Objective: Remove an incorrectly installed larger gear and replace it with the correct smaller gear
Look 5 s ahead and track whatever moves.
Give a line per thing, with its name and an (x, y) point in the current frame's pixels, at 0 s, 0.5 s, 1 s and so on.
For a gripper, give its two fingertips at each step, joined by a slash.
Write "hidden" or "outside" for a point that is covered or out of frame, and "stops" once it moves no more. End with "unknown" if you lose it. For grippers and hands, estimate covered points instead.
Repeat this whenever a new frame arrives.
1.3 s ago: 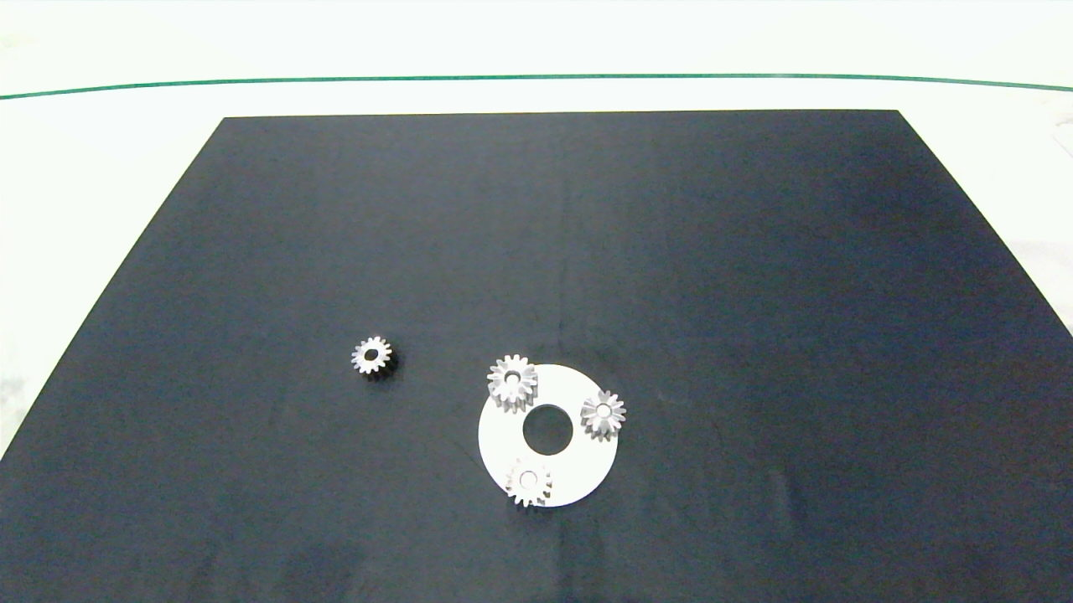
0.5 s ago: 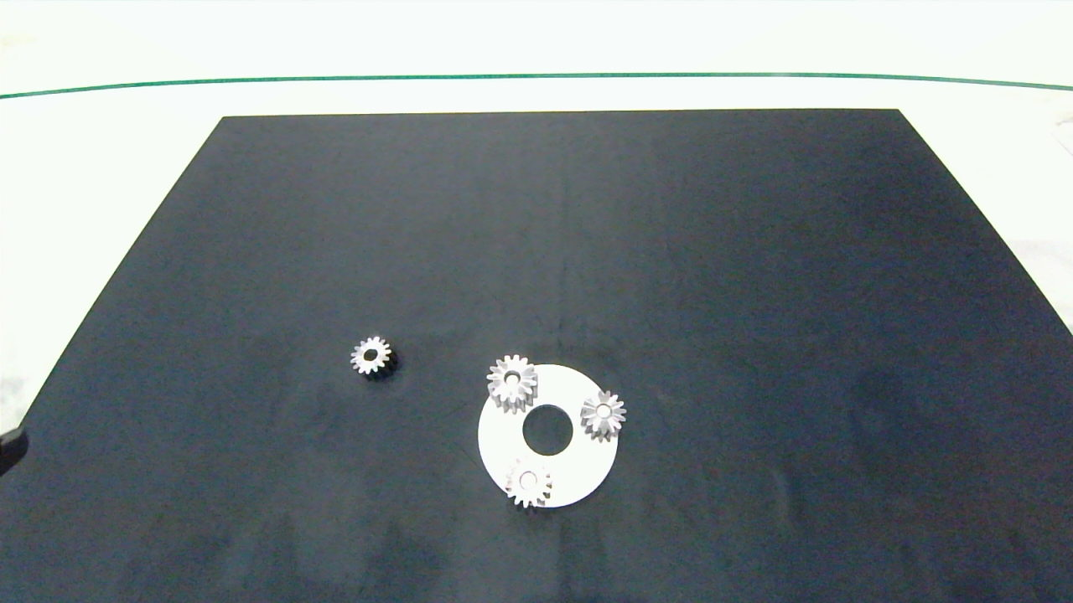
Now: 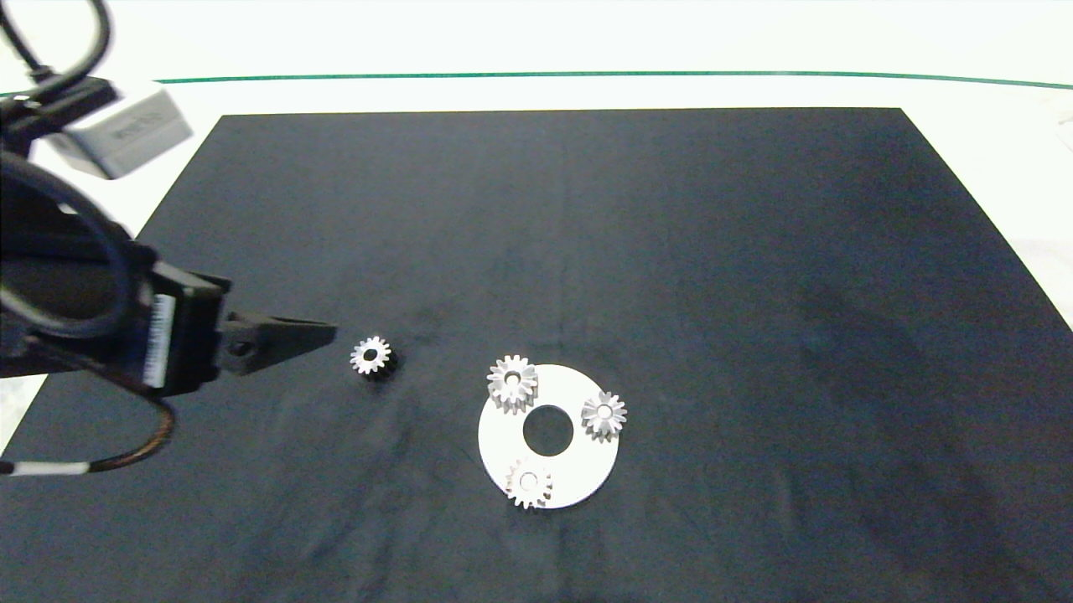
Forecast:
large silver gear: (513, 382) (513, 382) (513, 382) (513, 382) (513, 382) (513, 382) (512, 382) (507, 383) (496, 377) (444, 392) (387, 417)
robot's left gripper: (202, 288)/(308, 333) (427, 325)/(513, 387) (470, 343)/(547, 404) (480, 353)/(550, 416) (489, 353)/(548, 406) (493, 358)/(540, 400) (491, 364)/(527, 397) (492, 373)/(518, 396) (491, 375)/(507, 390) (418, 403)/(426, 410) (352, 401)/(422, 459)

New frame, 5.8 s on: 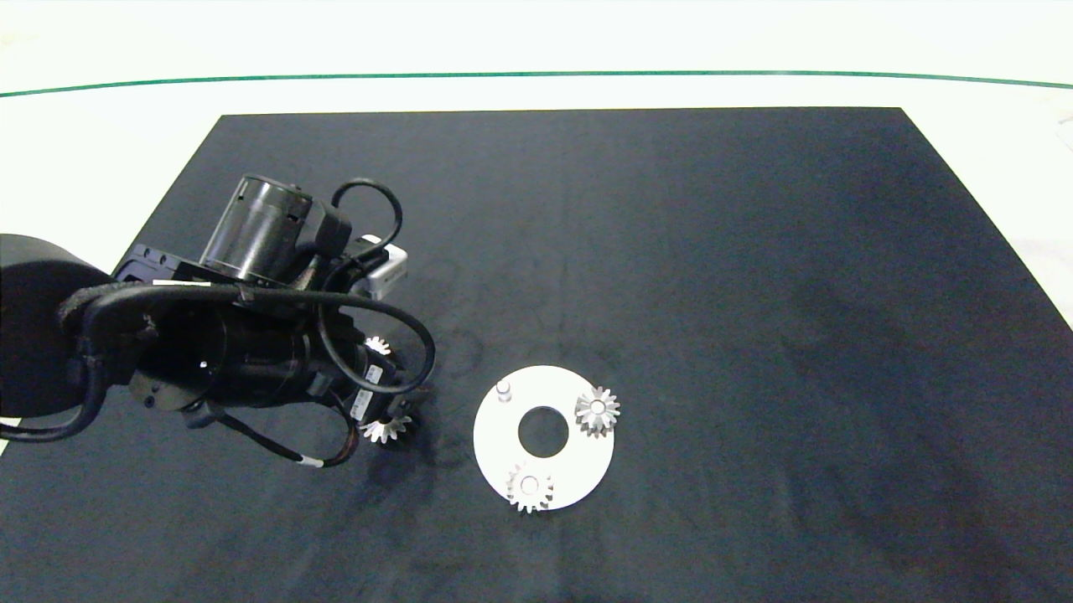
robot's left gripper: (340, 344)/(418, 393) (296, 321)/(377, 357) (310, 332)/(388, 367) (330, 336)/(401, 369) (343, 335)/(401, 361) (342, 340)/(388, 361) (343, 343)/(377, 358) (348, 347)/(370, 357) (352, 346)/(365, 351) (356, 345)/(404, 374) (319, 327)/(403, 370)

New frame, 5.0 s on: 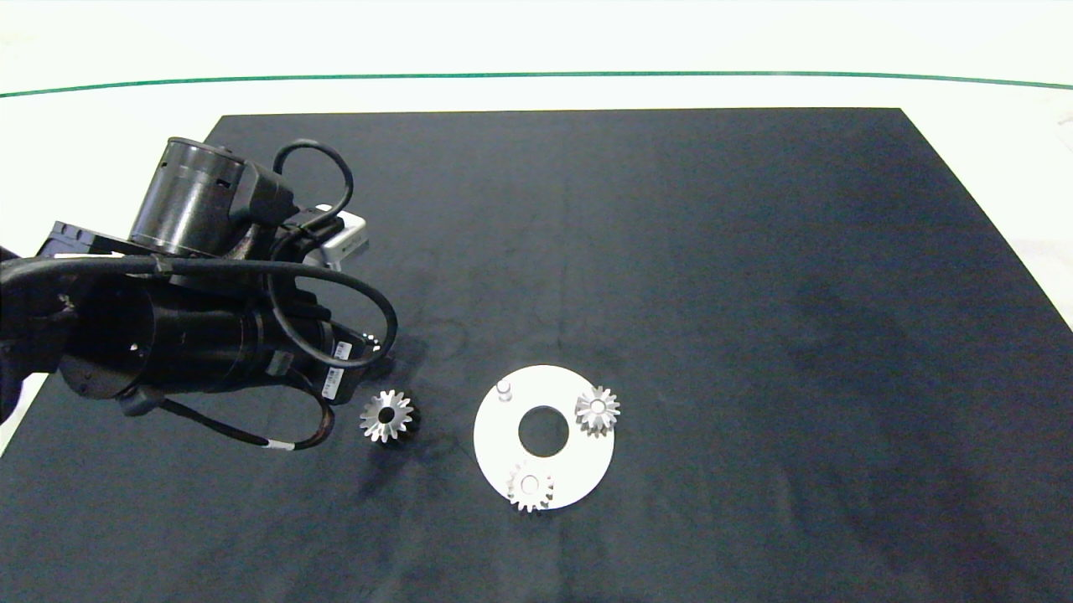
small silver gear: (362, 352) hidden hidden hidden (365, 355) (370, 357) (373, 358) (371, 360) (379, 360) (452, 371) (486, 367)
robot's left gripper: (319, 327)/(403, 370) (321, 336)/(405, 366) (322, 340)/(399, 364) (326, 344)/(391, 365) (331, 350)/(384, 366) (342, 352)/(382, 365) (352, 355)/(379, 364) (351, 362)/(371, 369) (363, 360)/(385, 369) (447, 373)/(469, 385) (473, 372)/(493, 383)

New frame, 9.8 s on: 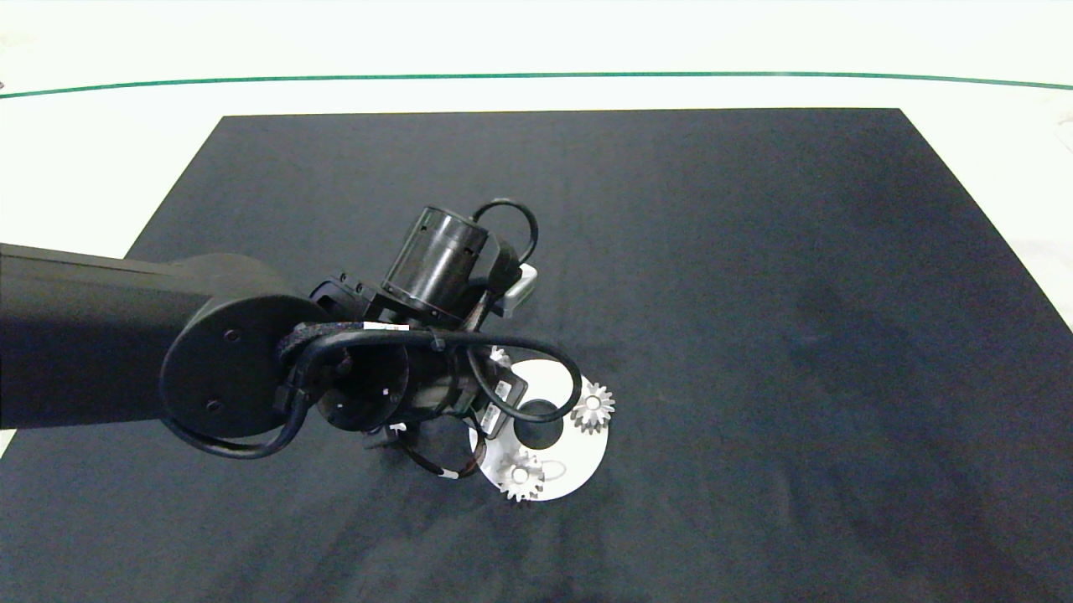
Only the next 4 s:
robot's left gripper: (479, 369)/(498, 382) (483, 376)/(503, 390) (488, 373)/(507, 387) (467, 349)/(542, 403) (455, 352)/(531, 406) (415, 328)/(496, 378) (410, 315)/(491, 367) (342, 280)/(436, 326) outside/(8, 287)

